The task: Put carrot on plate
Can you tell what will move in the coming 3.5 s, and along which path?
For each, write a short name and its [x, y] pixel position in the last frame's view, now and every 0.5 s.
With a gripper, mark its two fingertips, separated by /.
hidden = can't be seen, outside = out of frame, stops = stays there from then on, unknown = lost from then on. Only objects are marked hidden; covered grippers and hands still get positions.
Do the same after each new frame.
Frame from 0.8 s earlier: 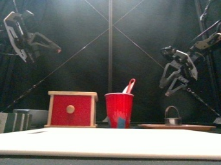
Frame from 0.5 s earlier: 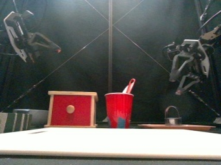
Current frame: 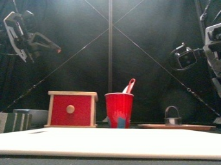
orange toy carrot with green leaves: hidden hidden hidden hidden hidden hidden [209, 101] [191, 112]
right gripper: outside outside outside outside outside outside [195, 95]/[204, 98] [181, 104]/[191, 104]

